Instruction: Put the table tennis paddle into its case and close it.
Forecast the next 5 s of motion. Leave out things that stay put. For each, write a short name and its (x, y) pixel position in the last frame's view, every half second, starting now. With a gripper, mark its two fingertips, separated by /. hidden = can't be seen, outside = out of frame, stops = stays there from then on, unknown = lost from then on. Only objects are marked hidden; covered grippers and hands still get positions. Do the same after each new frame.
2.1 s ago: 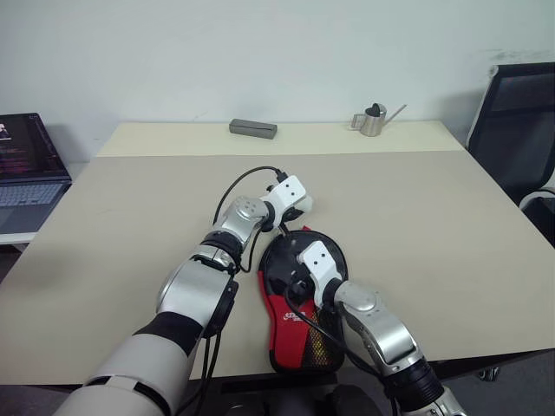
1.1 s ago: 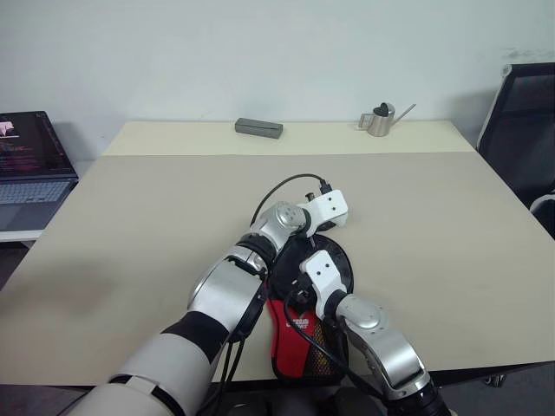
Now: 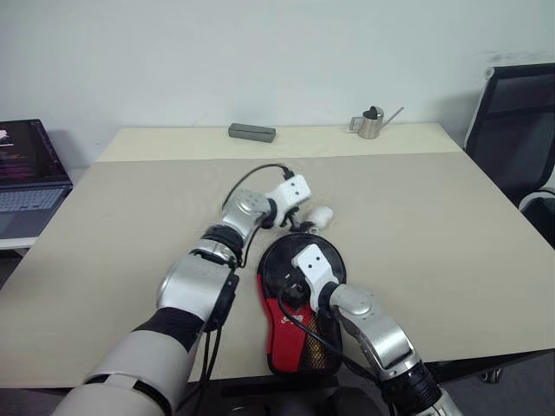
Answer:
red and black paddle case: (303, 303) (303, 303) (310, 303) (310, 305) (310, 305) (311, 305) (311, 303) (312, 302) stops
white plush zipper charm: (320, 218) (330, 224) (339, 222) stops
left gripper: (303, 206)/(316, 225) (257, 176)/(274, 198) (245, 211)/(261, 234) (265, 218)/(279, 249) (295, 237)/(305, 274) (316, 253)/(330, 288) (326, 263)/(341, 298) (329, 267)/(343, 304) stops
right gripper: (288, 258)/(268, 282) (289, 256)/(266, 278) (325, 252)/(307, 277) (369, 242)/(355, 268) (384, 225)/(371, 255) (379, 230)/(366, 259) (380, 234)/(366, 263) (369, 222)/(353, 247) (355, 204)/(336, 223) (348, 196)/(325, 209) (342, 204)/(328, 214)

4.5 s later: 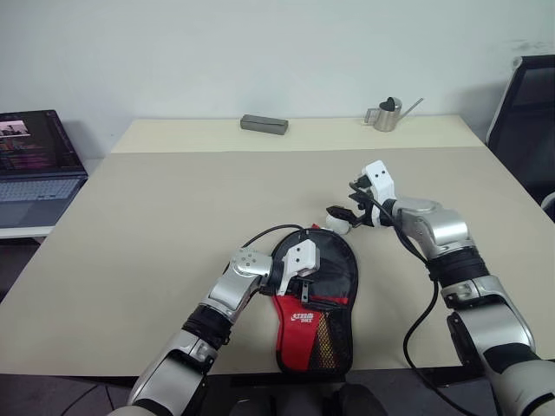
white plush zipper charm: (340, 221) (340, 221) (340, 220) (353, 238) (372, 265) (391, 293) (395, 350) (392, 384) (384, 399) (367, 402) (345, 386)
right gripper: (348, 196)/(325, 209) (342, 204)/(328, 214) (336, 212)/(331, 219) (347, 231)/(343, 238) (366, 257)/(360, 265) (385, 283)/(378, 292) (389, 338)/(382, 351) (386, 371)/(378, 391) (378, 384)/(373, 408) (365, 374)/(368, 405) (362, 315)/(363, 348)

